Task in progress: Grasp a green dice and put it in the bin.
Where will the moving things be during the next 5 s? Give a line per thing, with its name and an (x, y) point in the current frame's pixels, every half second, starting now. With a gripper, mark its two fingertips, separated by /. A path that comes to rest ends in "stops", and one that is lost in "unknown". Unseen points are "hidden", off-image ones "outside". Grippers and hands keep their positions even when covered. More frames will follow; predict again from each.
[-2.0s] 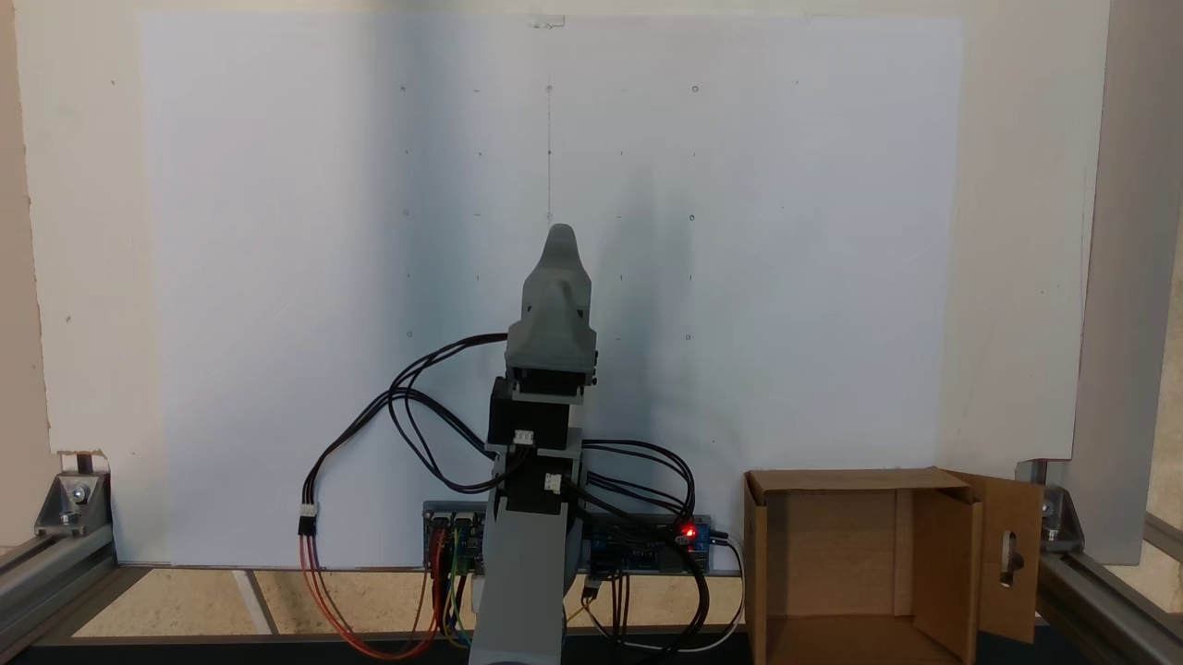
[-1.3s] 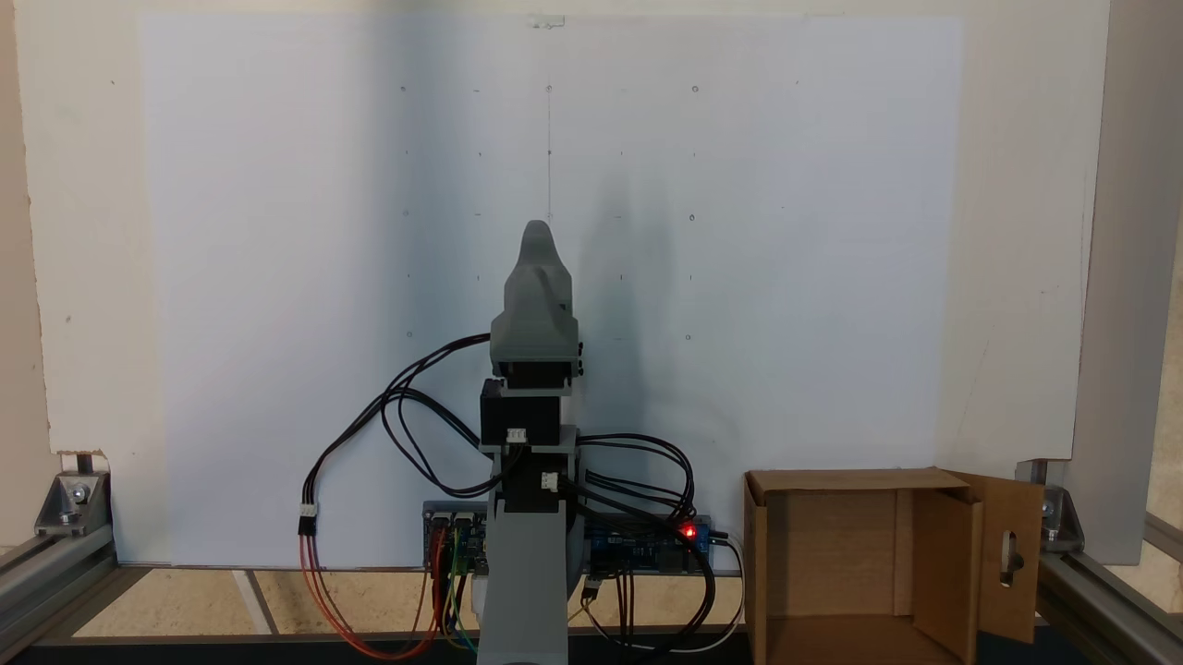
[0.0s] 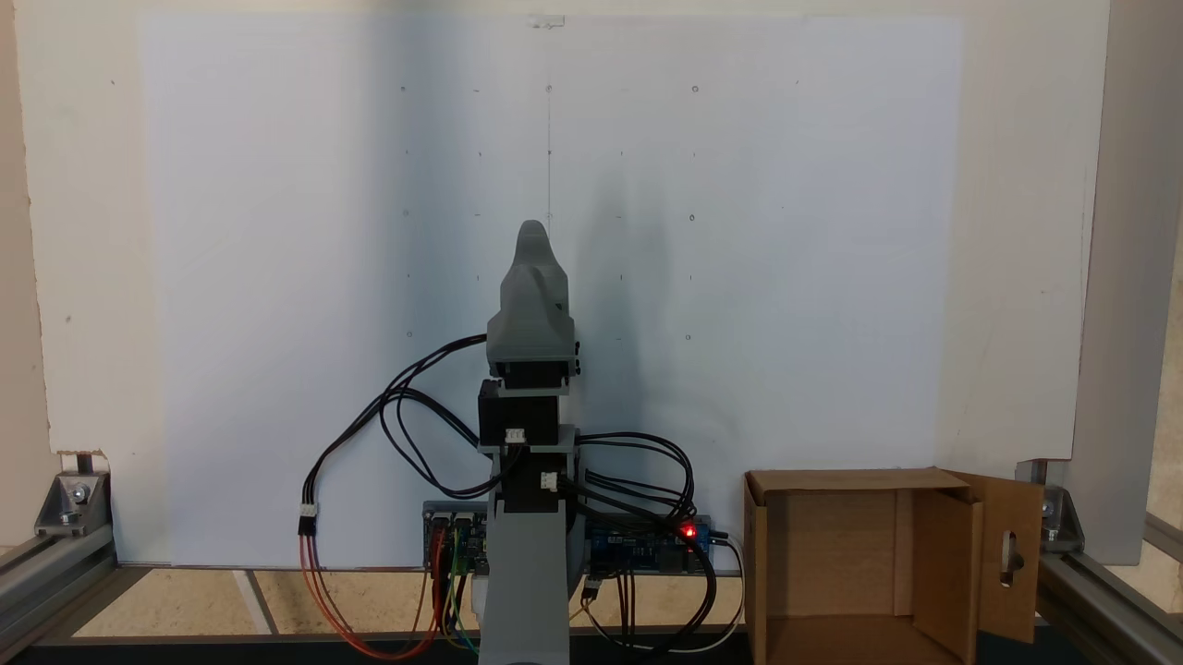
grey robot gripper: (532, 224)/(525, 266) (538, 211)/(530, 224) (545, 161)/(543, 159) (545, 235)/(543, 229) (549, 305)/(545, 301) (542, 338)/(540, 308) (539, 351)/(537, 305) (538, 357)/(536, 299) (540, 355)/(538, 286) stops

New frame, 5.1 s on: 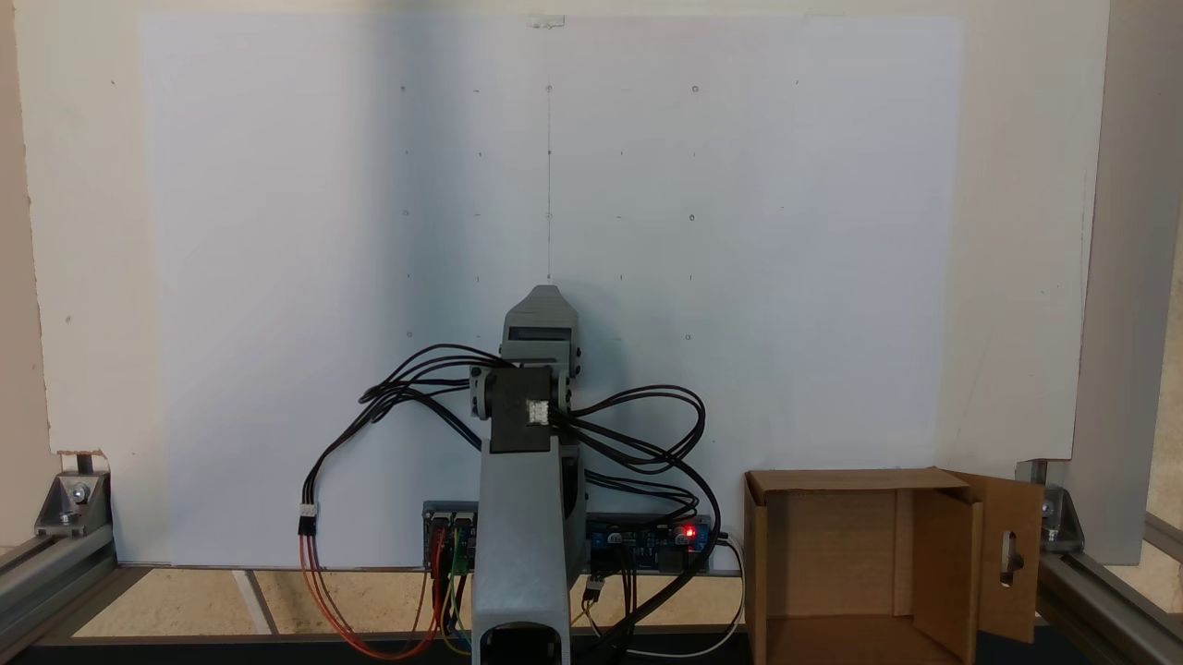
green dice: hidden hidden hidden hidden (832, 403) (844, 452) (865, 534) (841, 573) stops
grey robot gripper: (543, 362)/(545, 288) (543, 363)/(545, 304) (565, 368)/(570, 321) (671, 389)/(691, 348) (776, 411)/(813, 375) (831, 472)/(874, 445) (852, 559)/(896, 544) (983, 569)/(1076, 556) (732, 216)/(751, 208) (530, 162)/(528, 157) (543, 184)/(537, 180)

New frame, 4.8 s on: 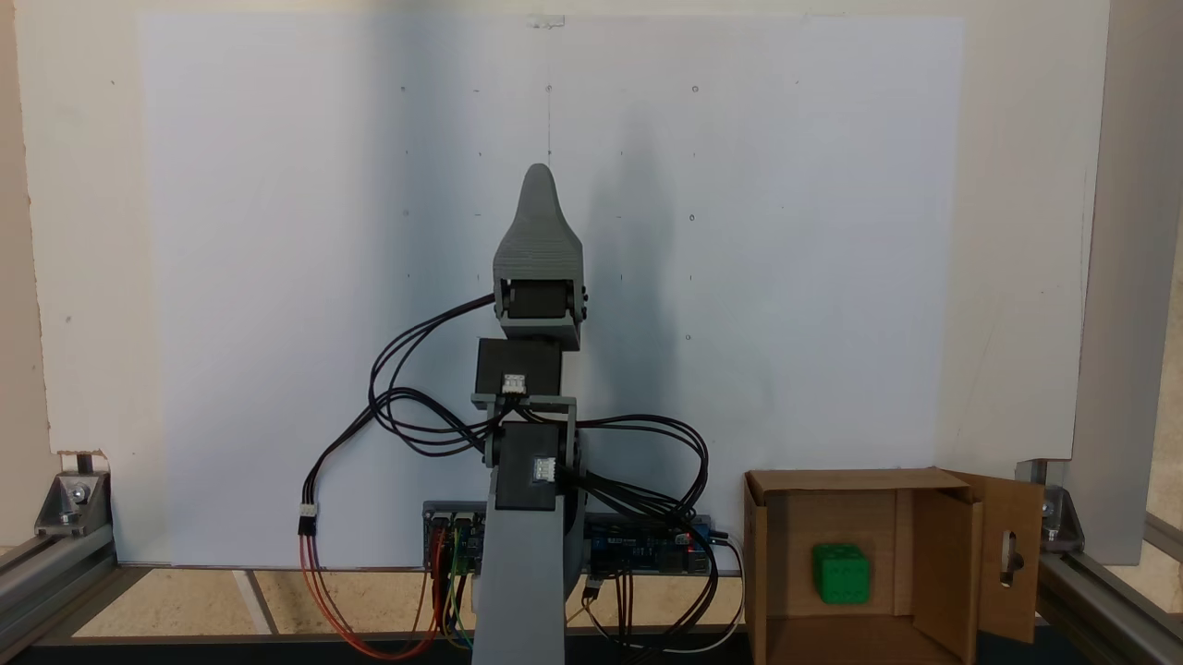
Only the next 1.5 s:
grey robot gripper: (540, 170)/(538, 164) (549, 205)/(536, 203) (548, 212)/(532, 226) (547, 219)/(528, 248)

